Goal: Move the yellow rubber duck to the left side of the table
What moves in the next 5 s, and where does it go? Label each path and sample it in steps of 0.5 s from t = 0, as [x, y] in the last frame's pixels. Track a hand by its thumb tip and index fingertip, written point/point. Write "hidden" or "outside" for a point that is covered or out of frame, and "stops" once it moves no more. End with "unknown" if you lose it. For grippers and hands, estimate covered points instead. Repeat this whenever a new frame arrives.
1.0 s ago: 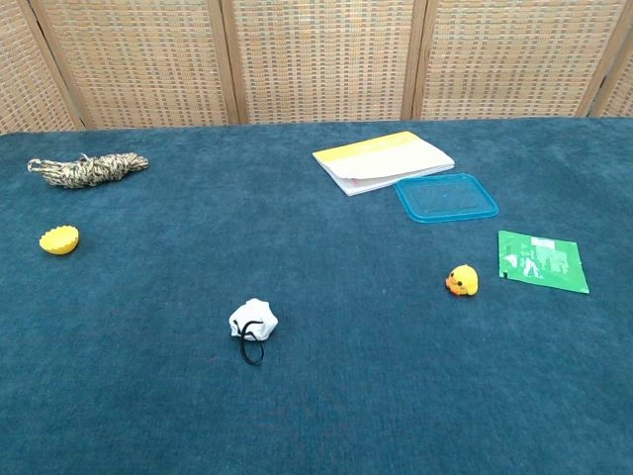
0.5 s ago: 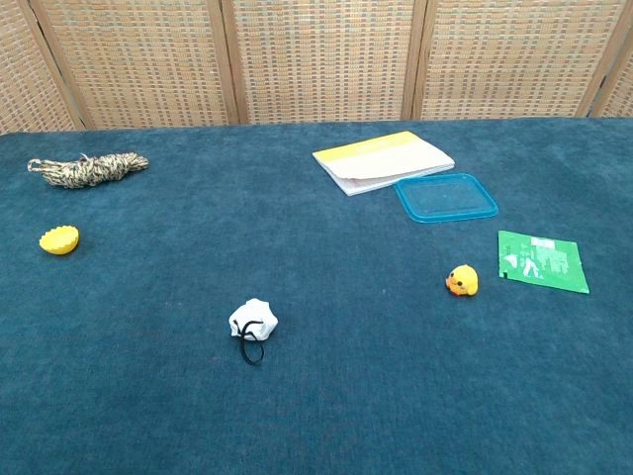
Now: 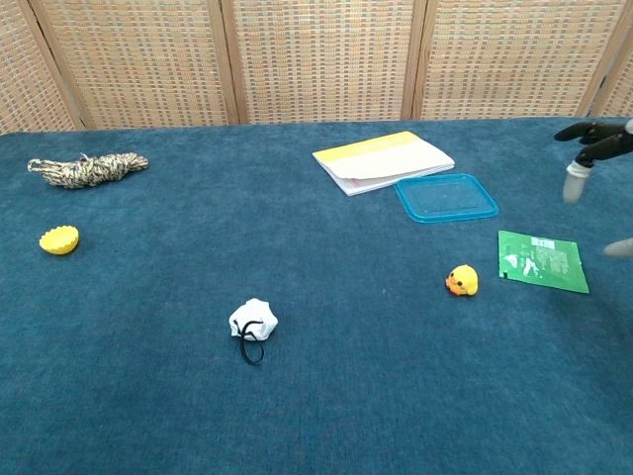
yellow rubber duck: [462, 280] [462, 280] [462, 280] [455, 277] [417, 262] [318, 236] [264, 265] [253, 277] stops
left robot hand: outside outside outside outside outside outside outside outside outside [44, 234]/[137, 120] [173, 262]/[235, 204]
right robot hand: [605, 250]/[571, 201] [505, 273]/[488, 235] [473, 298]/[456, 263] [461, 290]/[452, 262] [422, 275]/[414, 247] [323, 248]/[316, 222] [266, 277]/[253, 235] [330, 248]/[302, 184] [490, 158]/[450, 85] outside outside

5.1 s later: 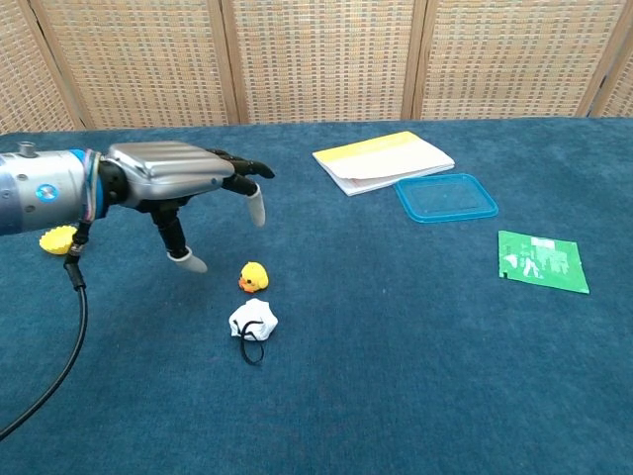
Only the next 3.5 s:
yellow rubber duck: [253, 277] [253, 277] [253, 278] [253, 267] [202, 234] [92, 203] [54, 214] [51, 231]
left robot hand: [206, 269]/[259, 225] [226, 278]/[263, 251] [234, 284]/[262, 264] [243, 277]/[263, 261] [194, 244]/[211, 227] [86, 213]/[100, 195] [47, 224]/[61, 207] [43, 239]/[57, 223]

